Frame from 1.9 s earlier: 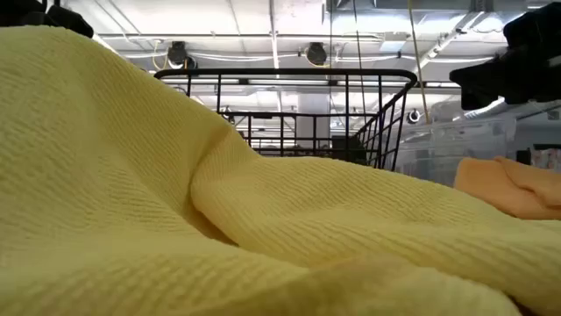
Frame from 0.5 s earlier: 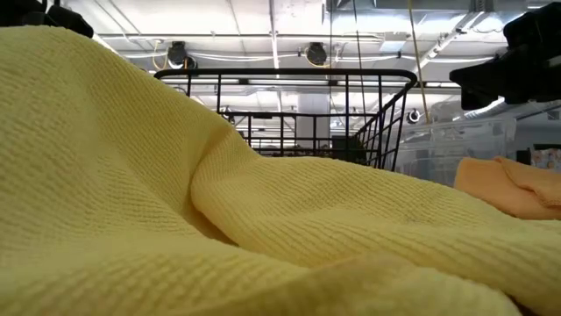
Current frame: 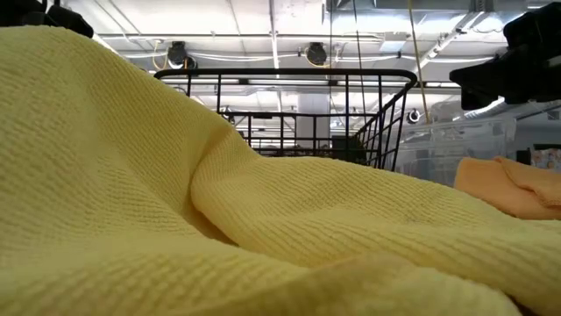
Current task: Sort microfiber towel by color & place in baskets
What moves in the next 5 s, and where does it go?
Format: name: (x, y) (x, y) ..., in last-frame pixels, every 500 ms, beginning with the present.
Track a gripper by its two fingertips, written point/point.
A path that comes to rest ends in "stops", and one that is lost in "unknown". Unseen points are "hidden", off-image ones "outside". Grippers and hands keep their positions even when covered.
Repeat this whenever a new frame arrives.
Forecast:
robot's left gripper: (142, 77)/(141, 75) (142, 77)/(141, 75) (142, 77)/(141, 75) (142, 77)/(141, 75) (142, 77)/(141, 75) (142, 76)/(141, 75) (142, 76)/(141, 74) (142, 76)/(141, 74) (142, 76)/(141, 75) (142, 61)/(140, 59) (136, 3)/(134, 1)
robot's right gripper: (452, 75)/(452, 75) (452, 75)/(452, 75) (452, 75)/(452, 75) (452, 75)/(452, 75) (452, 75)/(452, 75) (447, 41)/(447, 41) outside outside outside outside (431, 19)/(431, 19)

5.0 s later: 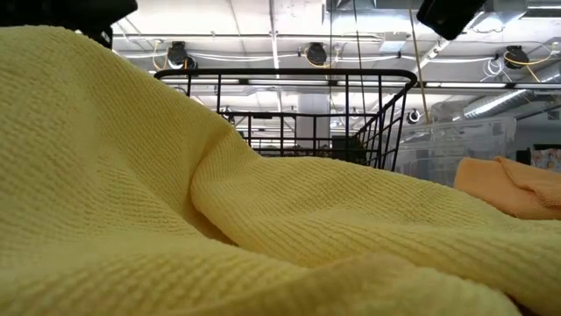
orange microfiber towel: (522, 190) (522, 190) (522, 190) (522, 190) (522, 192) (521, 194) (517, 194) (506, 172) (455, 91) (365, 53) (274, 15)
robot's left gripper: (136, 3)/(134, 1) (153, 21)/(150, 18) (168, 22)/(165, 19) (176, 40)/(173, 38) (178, 42)/(176, 40) (180, 38)/(178, 35) (180, 38)/(178, 35) (186, 22)/(184, 20) (206, 2)/outside outside outside
robot's right gripper: (431, 19)/(431, 19) (451, 78)/(451, 79) (462, 127)/(459, 133) (530, 176)/(529, 174) (516, 195)/(529, 185) (524, 239)/(527, 223) (517, 235)/(518, 233) (508, 184)/(508, 184) (450, 38)/(450, 39) outside outside

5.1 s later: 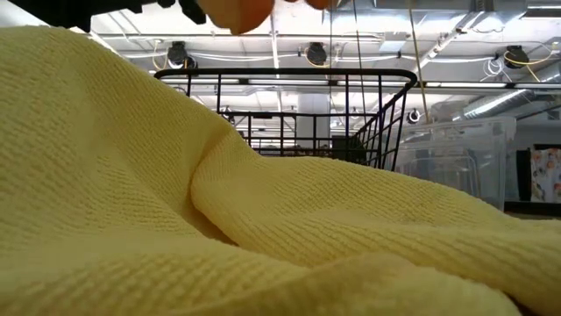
orange microfiber towel: (256, 7) (255, 4) (245, 5) (230, 2) (184, 1) (138, 1) (140, 4) (196, 21) (239, 45) (261, 80) (283, 116)
robot's left gripper: outside outside outside outside outside outside outside outside (249, 51)/(249, 49) (282, 93)/(281, 91) (290, 115)/(288, 112)
robot's right gripper: outside outside outside outside (337, 6)/(347, 31) outside (335, 6)/(348, 22) (338, 9)/(350, 24) (341, 10)/(350, 23) (350, 15)/(357, 26) (364, 8)/(369, 23)

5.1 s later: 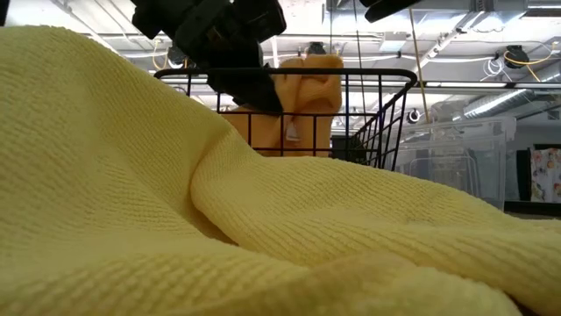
orange microfiber towel: (288, 123) (297, 143) (299, 159) (300, 165) stops
orange microfiber towel: hidden hidden hidden hidden hidden hidden hidden hidden hidden (124, 118) (153, 13)
robot's left gripper: (290, 117)/(287, 114) (291, 117)/(287, 110) (263, 66)/(252, 51) (193, 40)/(178, 27) (117, 113)/(107, 119) (82, 156)/(50, 168) (62, 202)/(36, 213) (58, 209)/(56, 210) (108, 173)/(105, 175) (130, 85)/(127, 86) outside
robot's right gripper: (365, 6)/(369, 21) (364, 6)/(369, 21) outside/(373, 20) (373, 2)/(377, 22) (371, 1)/(376, 21) (367, 2)/(374, 21) (361, 13)/(370, 28) (348, 31)/(359, 41) (326, 0)/(341, 20) outside/(321, 5) outside

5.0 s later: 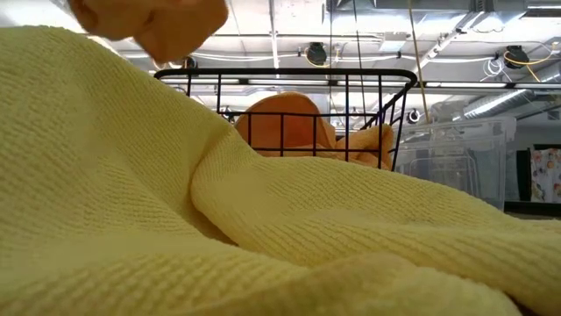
orange microfiber towel: (153, 13) (206, 4) (223, 5) (244, 9) (249, 9) (241, 11) (272, 7) (294, 40) (294, 104) (293, 160) (292, 174)
robot's left gripper: outside outside outside outside outside outside outside outside (199, 3)/(198, 10) (198, 11)/(197, 19) (199, 17)/(198, 26)
robot's right gripper: outside outside outside outside outside outside outside (293, 29)/(293, 28) (287, 117)/(288, 117) (284, 158)/(286, 157) (283, 163)/(291, 161)

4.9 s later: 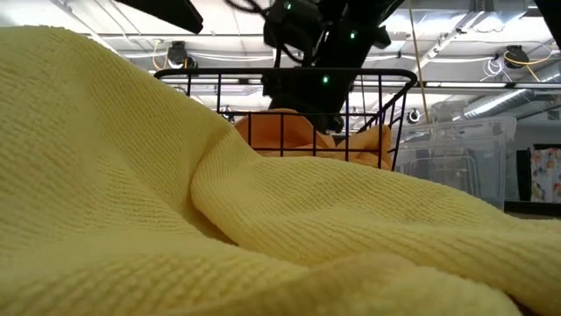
yellow microfiber towel: (219, 206) (219, 206) (219, 206) (220, 207) (223, 211) (230, 218) (234, 197) (253, 138) (220, 118) (242, 82) (263, 47)
robot's left gripper: (199, 18)/(198, 27) (199, 18)/(198, 25) outside (102, 10)/outside (172, 201)/(15, 224) (115, 291)/(95, 299) (109, 91)/(104, 90) outside outside outside outside
robot's right gripper: (284, 169)/(291, 167) (300, 133)/(309, 133) (335, 7)/(331, 30) outside outside outside outside outside outside outside outside

